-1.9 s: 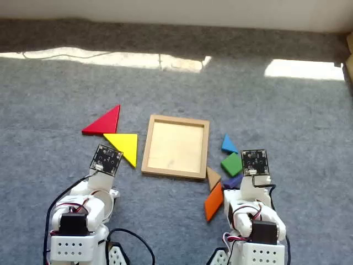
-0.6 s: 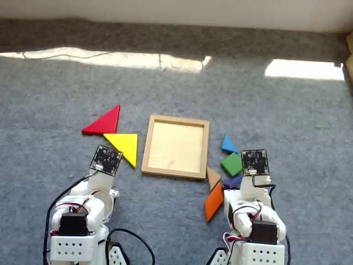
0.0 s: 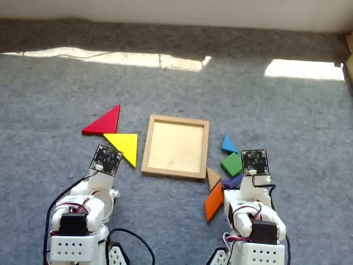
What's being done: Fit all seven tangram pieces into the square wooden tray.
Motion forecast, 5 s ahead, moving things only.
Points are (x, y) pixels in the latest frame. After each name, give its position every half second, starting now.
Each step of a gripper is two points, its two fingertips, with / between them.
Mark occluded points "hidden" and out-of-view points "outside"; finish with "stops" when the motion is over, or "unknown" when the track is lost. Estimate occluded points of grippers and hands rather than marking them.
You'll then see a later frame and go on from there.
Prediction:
small blue triangle: (228, 145) (228, 145) (228, 145) (228, 145) hidden hidden hidden hidden hidden (196, 142) (195, 141)
right gripper: (247, 188)/(252, 188) (257, 183)/(262, 184) (275, 155)/(281, 156) (247, 143)/(255, 142) (227, 151)/(242, 145) (222, 153)/(240, 145) (222, 151)/(236, 145) (224, 141)/(238, 136) (201, 143)/(215, 139) (187, 142)/(201, 139) (189, 137)/(203, 134)

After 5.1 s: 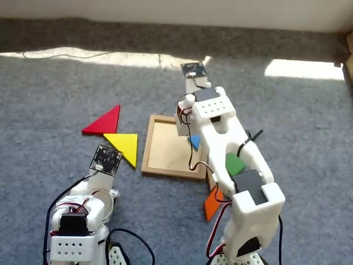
green square: (233, 165) (233, 165) (233, 165) (233, 165) (235, 166) (229, 186) (217, 218) (211, 237) stops
purple triangle: hidden hidden (236, 192) (236, 192) (236, 192) (236, 192) (236, 192) (236, 193) (237, 194) (239, 189) (243, 173)
right gripper: (190, 136)/(204, 134) (191, 143)/(205, 138) (202, 144)/(216, 140) (220, 147)/(234, 144) (223, 161)/(239, 156) (225, 170)/(241, 164) (227, 176)/(243, 171) (227, 183)/(244, 180) (227, 189)/(245, 187) (230, 186)/(244, 181) (228, 173)/(238, 164)

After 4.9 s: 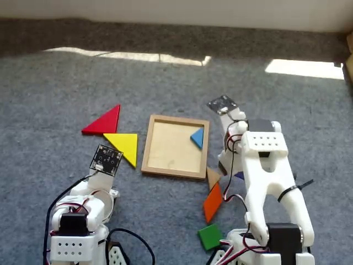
purple triangle: (243, 173) hidden hidden hidden (180, 159) hidden hidden hidden hidden (192, 164) (192, 164)
right gripper: (233, 175)/(245, 167) (208, 165)/(212, 151) (194, 164)/(192, 150) (192, 166)/(191, 152) (189, 165)/(190, 149) (187, 165)/(190, 149) (184, 166)/(190, 152) (181, 167)/(190, 154) (188, 170)/(197, 158) (200, 174)/(209, 163) (204, 181)/(215, 172)

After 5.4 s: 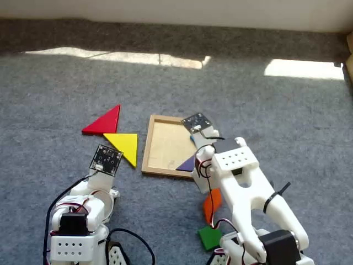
orange parallelogram: (213, 203) (213, 203) (213, 208) (192, 199) (175, 192) stops
left gripper: (105, 186)/(100, 185) (105, 186)/(100, 185) (105, 186)/(100, 185) (105, 186)/(100, 185) (105, 186)/(100, 185) (105, 186)/(100, 185) (105, 186)/(100, 185) (105, 186)/(100, 185) (105, 186)/(100, 185) (116, 179)/(111, 177) (142, 184)/(138, 181)
right gripper: (206, 187)/(218, 180) (202, 211)/(216, 204) (205, 209)/(218, 202) (208, 202)/(220, 195) (211, 196)/(223, 190) (213, 195)/(225, 189) (207, 188)/(219, 183) (209, 200)/(221, 197) (206, 206)/(217, 202) (244, 188)/(255, 189) (278, 176)/(288, 181)

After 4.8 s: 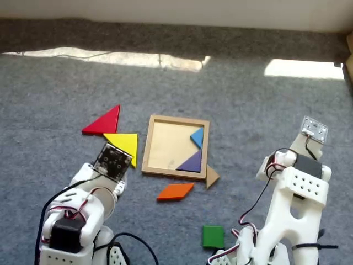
green square: (213, 237) (213, 237) (213, 237) (213, 237) (214, 235) (216, 232) hidden (223, 220) (225, 214) (225, 211) hidden
left gripper: (124, 174)/(119, 172) (164, 199)/(162, 194) (186, 225)/(186, 218) (203, 244)/(203, 223) (210, 245)/(210, 220) (211, 239)/(211, 217) (214, 234)/(212, 213) (223, 230)/(217, 211) (227, 224)/(218, 206) (225, 221)/(214, 203) (221, 220)/(208, 203)
right gripper: (274, 174)/(284, 178) (286, 179)/(295, 186) (304, 186)/(311, 194) stops

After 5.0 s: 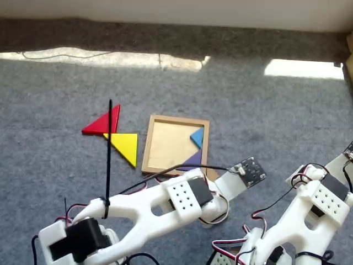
green square: hidden (216, 211) (217, 213) hidden hidden hidden (181, 151) (181, 152) (183, 150) (187, 144) (188, 148)
left gripper: (221, 220)/(208, 203) (209, 193)/(194, 178) (223, 220)/(208, 203) (212, 199)/(197, 183) (201, 179)/(187, 163) (191, 158)/(176, 144) (193, 150)/(178, 137) (190, 150)/(175, 138) (187, 153)/(172, 141) (191, 147)/(178, 135) (192, 146)/(180, 135)

